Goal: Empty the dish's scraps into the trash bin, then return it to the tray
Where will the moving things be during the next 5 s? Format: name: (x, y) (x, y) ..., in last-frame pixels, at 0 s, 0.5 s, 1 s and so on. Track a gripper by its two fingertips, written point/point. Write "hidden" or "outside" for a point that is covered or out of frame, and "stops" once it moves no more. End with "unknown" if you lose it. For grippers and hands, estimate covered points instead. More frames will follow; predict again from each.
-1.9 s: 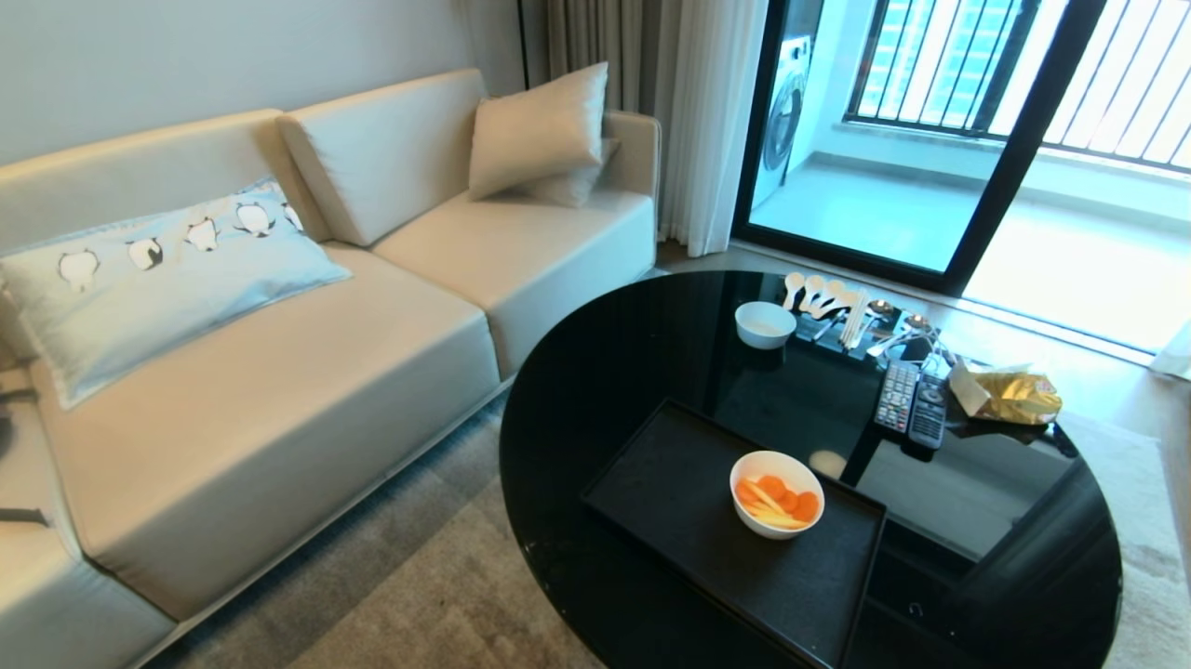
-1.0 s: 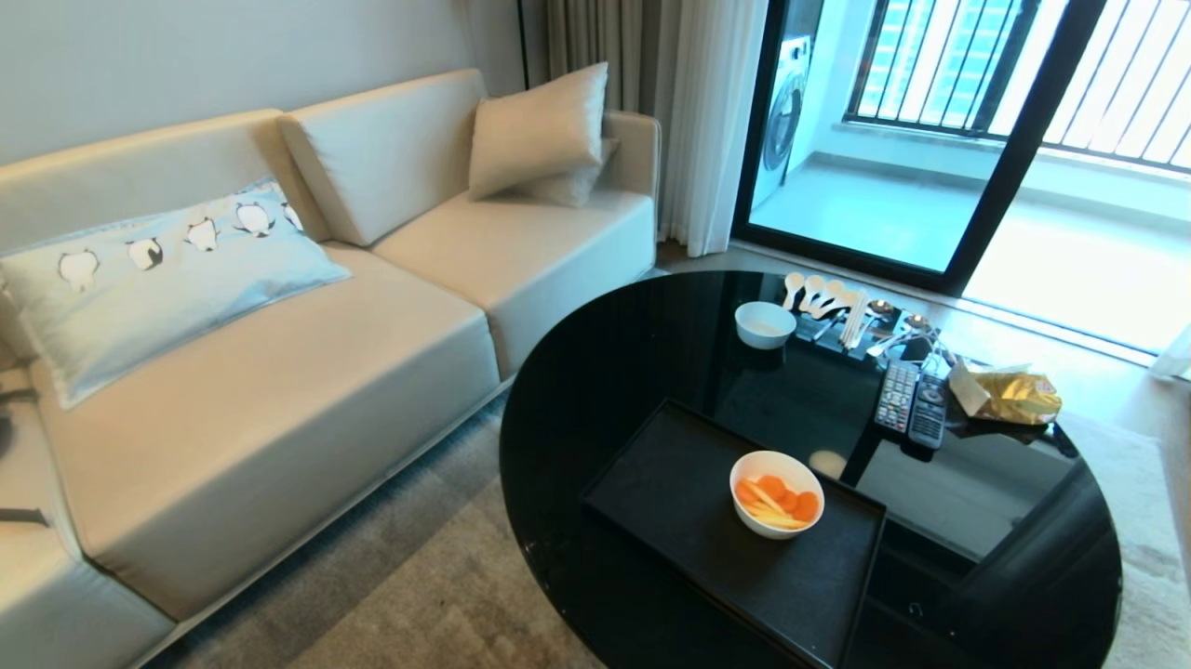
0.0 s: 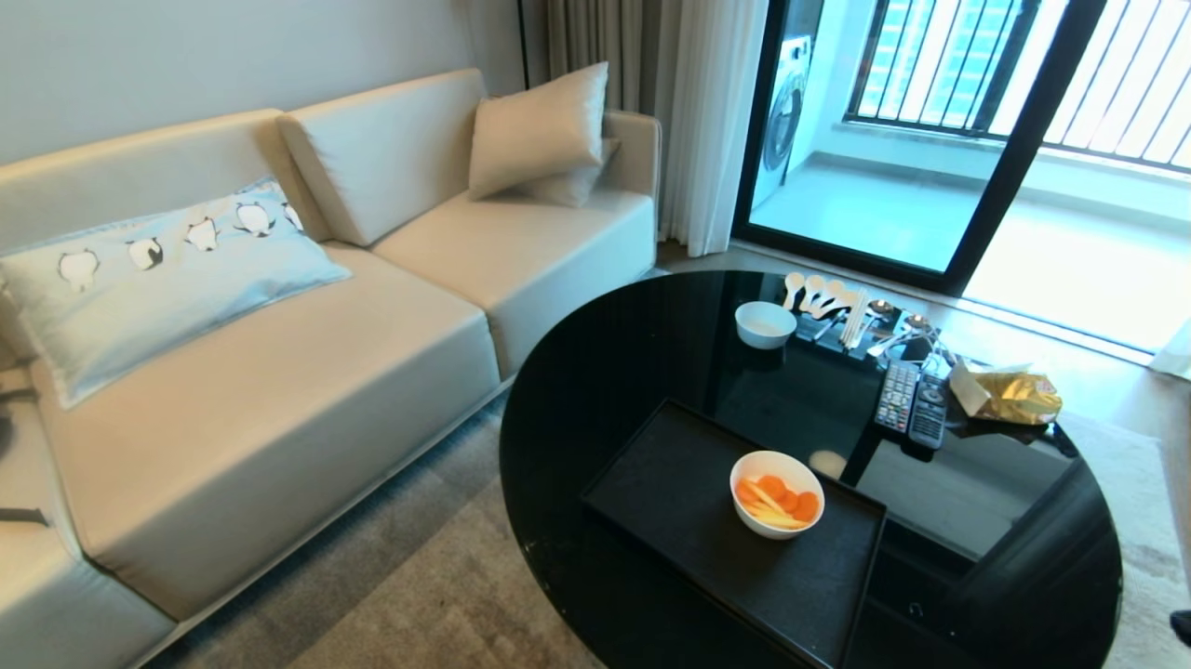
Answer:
robot's right gripper: (1162, 614)/(1163, 611) (997, 550)/(998, 548) (820, 510)/(821, 509) (748, 465)/(750, 465) (776, 455)/(778, 455) (811, 467)/(818, 465) (791, 469)/(839, 456) (790, 482)/(852, 467) (780, 476)/(846, 462) (794, 479)/(830, 471) (810, 478)/(818, 477)

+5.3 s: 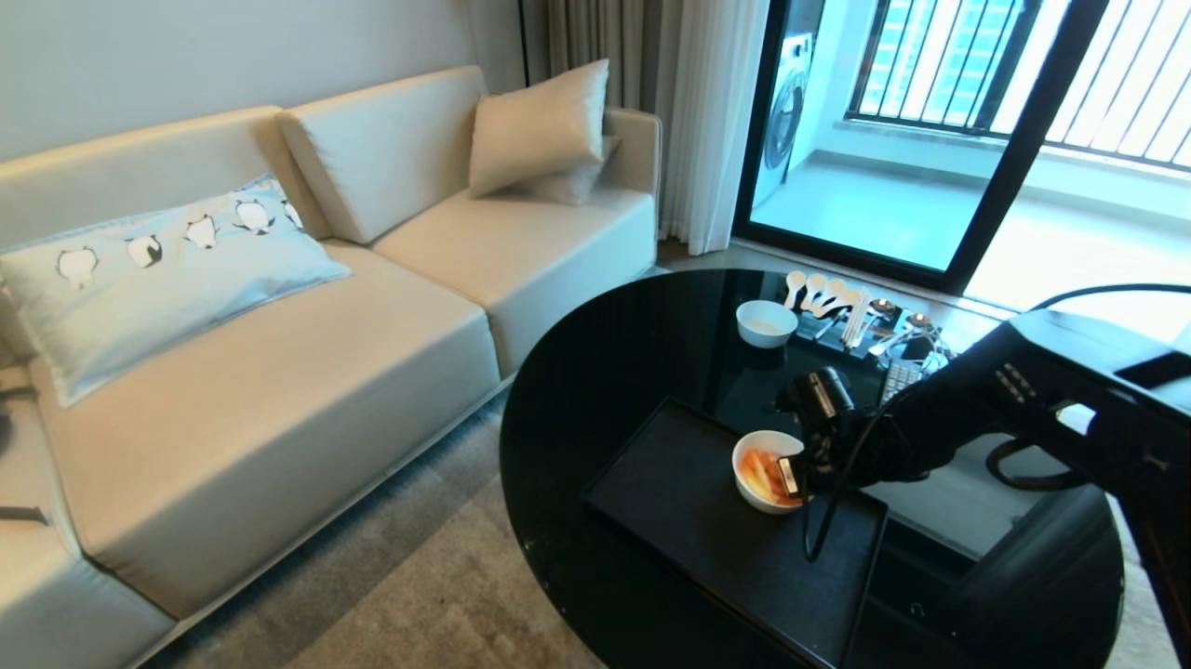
white bowl with vegetable scraps: (776, 472) (809, 484) (841, 496) (897, 519) (953, 542) (1029, 577) (1072, 615) (1091, 642) (1101, 655) stops
robot's right gripper: (813, 479)/(821, 477) (834, 470)/(838, 470) (884, 493)/(887, 493) (921, 524)/(925, 525) (998, 547)/(1003, 548) (1091, 600)/(1096, 602) (1142, 645)/(1148, 647) outside outside outside outside

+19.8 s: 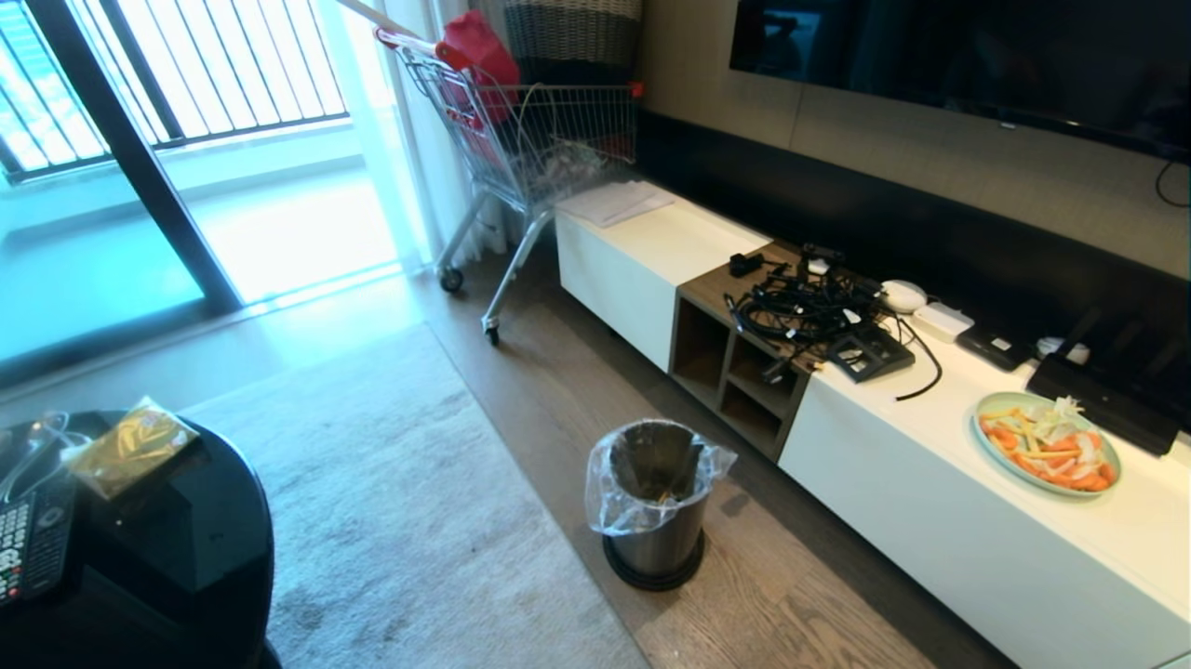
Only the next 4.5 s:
white bowl with vegetable scraps: hidden hidden hidden hidden hidden hidden hidden hidden (1098, 654) (988, 473)
robot's right gripper: outside outside outside outside outside outside outside outside outside (1034, 459)/(1039, 459)

